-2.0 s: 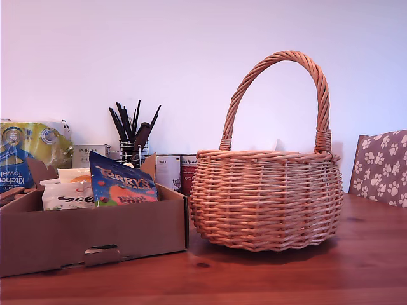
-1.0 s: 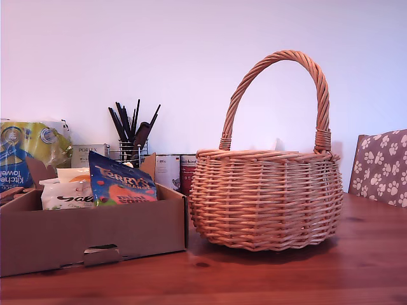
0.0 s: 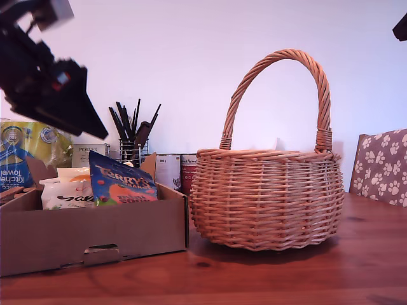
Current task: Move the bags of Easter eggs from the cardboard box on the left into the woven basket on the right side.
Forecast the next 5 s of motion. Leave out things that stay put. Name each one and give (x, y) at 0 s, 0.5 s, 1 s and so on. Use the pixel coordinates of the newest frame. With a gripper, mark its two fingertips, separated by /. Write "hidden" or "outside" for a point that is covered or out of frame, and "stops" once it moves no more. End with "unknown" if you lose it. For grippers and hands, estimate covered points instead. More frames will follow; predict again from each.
blue Terry's mini eggs bag: (124, 194) (124, 194) (124, 194) (122, 196) (133, 182) (162, 151) (201, 131) (240, 110) (254, 130) (267, 150) (266, 156)
left gripper: (106, 136)/(79, 134) (111, 136)/(78, 150) (126, 157)/(86, 184) (148, 182)/(99, 206) (142, 181)/(126, 187) (164, 156)/(153, 158) (202, 137)/(191, 139) (241, 118)/(229, 119) (256, 135)/(244, 139) (272, 153)/(259, 158) (283, 146)/(243, 161)

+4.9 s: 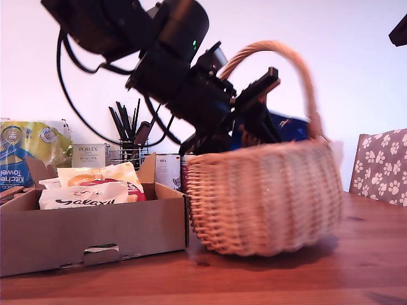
blue Terry's mini eggs bag: (270, 153) (252, 166) (244, 174) (244, 176) stops
white Galaxy eggs bag: (85, 213) (85, 213) (85, 213) (85, 213) (85, 213) (85, 213) (79, 216) (64, 219) (56, 225) (58, 211) (87, 163)
left gripper: (284, 150)/(243, 165) (273, 128)/(243, 140) (231, 106)/(219, 112) (147, 111)/(140, 114) (95, 112)/(91, 114) (99, 159)/(95, 160) (113, 204)/(108, 200) (94, 213)/(91, 206) (84, 227)/(81, 222) (87, 204)/(84, 202) (106, 143)/(101, 142)
right gripper: (390, 36)/(396, 45) (390, 36)/(396, 45) (387, 32)/(393, 41) (372, 12)/(378, 19) (354, 7)/(359, 16) (338, 21)/(345, 33) (338, 32)/(344, 44) stops

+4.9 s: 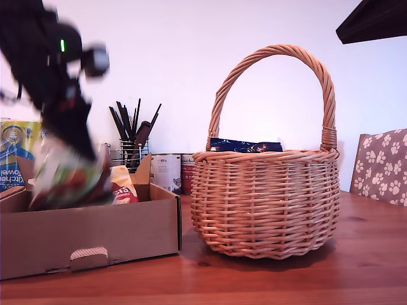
white Galaxy eggs bag: (72, 175) (149, 112) (244, 79) (259, 126) (249, 158) (245, 171) stops
left gripper: (93, 159)/(90, 158) (155, 81)/(149, 81) (246, 47)/(238, 49) (266, 101)/(258, 103) (261, 104)/(246, 111) (227, 98)/(217, 101) (154, 104)/(151, 104) (71, 138)/(67, 139) (101, 124)/(97, 125) (102, 143)/(97, 143) (103, 162)/(96, 160)
right gripper: (336, 30)/(343, 43) (336, 30)/(343, 43) (336, 30)/(343, 43) (336, 30)/(343, 43) (336, 31)/(343, 44) (337, 32)/(344, 45) (338, 33)/(344, 45) (339, 37)/(346, 50) (336, 48)/(343, 60) (336, 51)/(343, 62) (335, 54)/(342, 65)

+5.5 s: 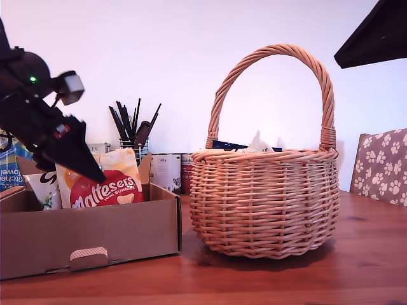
blue Terry's mini eggs bag: (245, 182) (245, 182) (245, 182) (245, 182) (245, 182) (250, 180) (254, 179) hidden hidden hidden hidden
white Galaxy eggs bag: (244, 172) (244, 172) (244, 172) (244, 172) (244, 172) (249, 172) (254, 172) hidden hidden hidden hidden
red and cream Maltesers bag: (101, 195) (103, 202) (117, 186) (150, 137) (184, 88) (233, 76) (284, 97) (307, 123) (301, 136) (282, 144) (279, 147)
white Galaxy eggs bag: (72, 203) (73, 207) (86, 191) (118, 147) (151, 102) (194, 92) (239, 113) (263, 141) (256, 154) (234, 151) (236, 154)
woven wicker basket: (265, 187) (265, 187) (265, 187) (265, 187) (265, 187) (268, 185) (283, 182) (296, 182) (286, 185) (270, 187) (270, 186)
left gripper: (104, 180)/(95, 178) (104, 201)/(96, 197) (114, 191)/(107, 187) (141, 137)/(133, 136) (169, 83)/(160, 85) (215, 73)/(205, 76) (266, 99)/(254, 103) (291, 132)/(274, 138) (284, 151)/(267, 155) (262, 154)/(249, 154) (269, 133)/(237, 136)

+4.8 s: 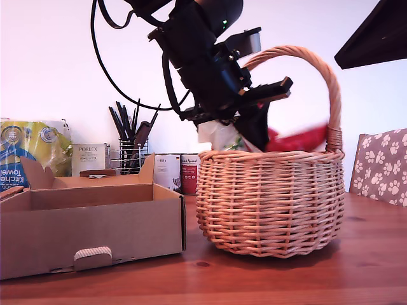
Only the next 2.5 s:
red and cream Maltesers bag: (282, 147) (275, 146) stops
left gripper: (267, 153)/(239, 154) (273, 102)/(234, 107) (214, 79)/(200, 82) (112, 77)/(107, 77) (8, 15)/(4, 17) outside
right gripper: (335, 57)/(342, 69) (335, 57)/(342, 69) (336, 51)/(342, 61) (350, 42)/(355, 51) outside outside

